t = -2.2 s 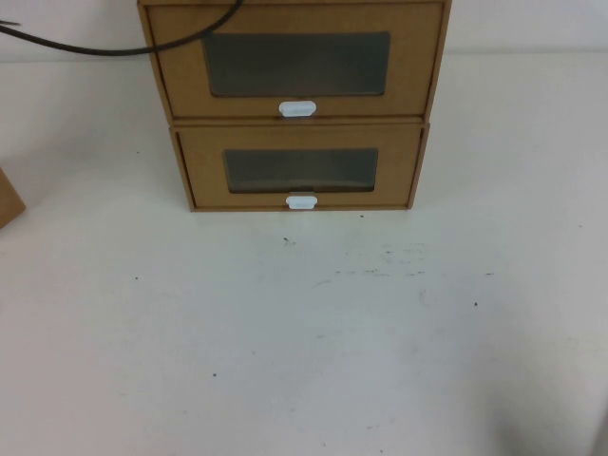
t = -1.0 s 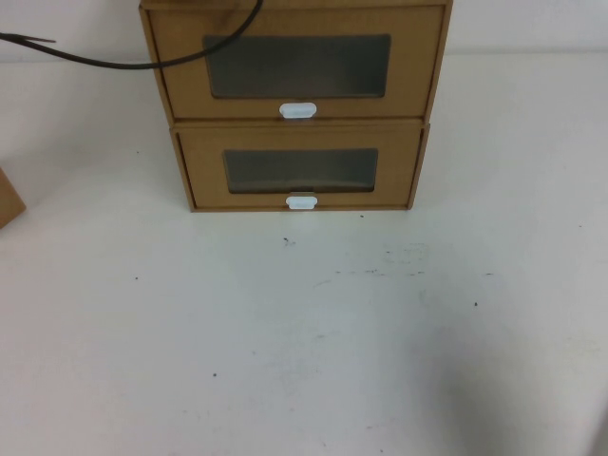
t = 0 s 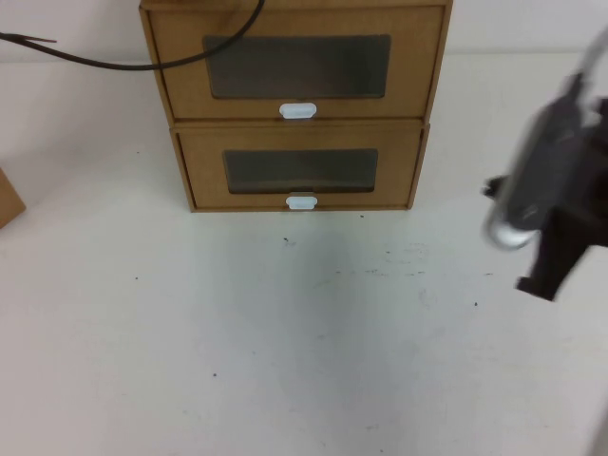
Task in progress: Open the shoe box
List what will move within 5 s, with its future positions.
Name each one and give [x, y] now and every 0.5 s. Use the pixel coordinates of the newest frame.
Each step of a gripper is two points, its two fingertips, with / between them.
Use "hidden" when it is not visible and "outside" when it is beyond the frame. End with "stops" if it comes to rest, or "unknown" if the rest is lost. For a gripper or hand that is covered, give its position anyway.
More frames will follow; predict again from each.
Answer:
right gripper: [489, 181]/[485, 192] [403, 179]/[401, 190] [331, 167]/[330, 177] [314, 111]/[311, 120] [366, 127]/[360, 135] [347, 153]/[340, 160] [304, 140]/[298, 146] [298, 117]/[293, 123] [296, 100]/[291, 104] [300, 104]/[295, 109] [301, 105]/[296, 110]

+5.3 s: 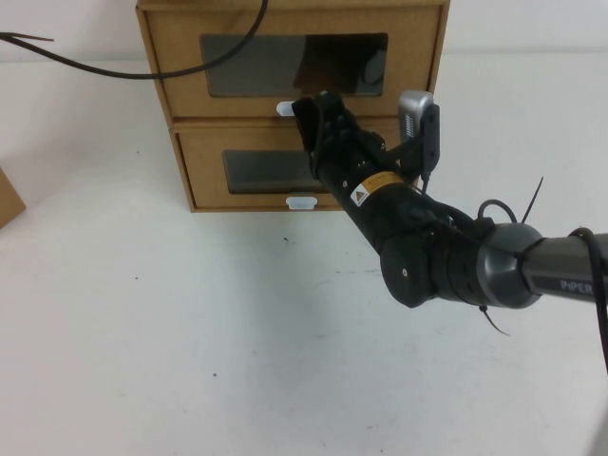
brown cardboard shoe box drawer: [294, 62] [294, 63] [289, 70] [284, 78] [283, 88] [303, 98] [316, 110] [331, 131] [337, 151] [333, 163] [336, 166]
right gripper: [298, 103]/[294, 107] [295, 109]/[290, 115] [289, 120]/[283, 126] [283, 131]/[277, 137] [281, 145]/[275, 151] [303, 169]/[298, 176] [316, 194]/[311, 203] [336, 233]/[330, 242] [344, 271]/[337, 282] [338, 297]/[332, 309] [340, 304]/[335, 317]

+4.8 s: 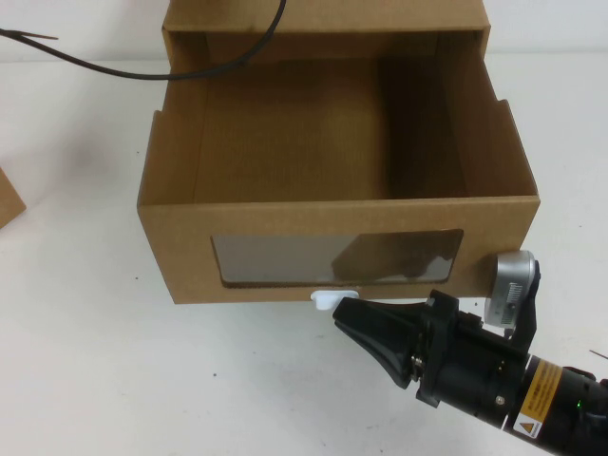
brown cardboard shoe box drawer: [336, 166] [336, 165] [329, 162] [324, 158] stops
right gripper: [341, 302]/[335, 314] [339, 306]/[333, 320] [329, 315]/[330, 343] [322, 324]/[328, 360] [320, 331]/[326, 367] [324, 343]/[323, 367] [359, 345]/[352, 366] [436, 349]/[427, 375] outside outside outside

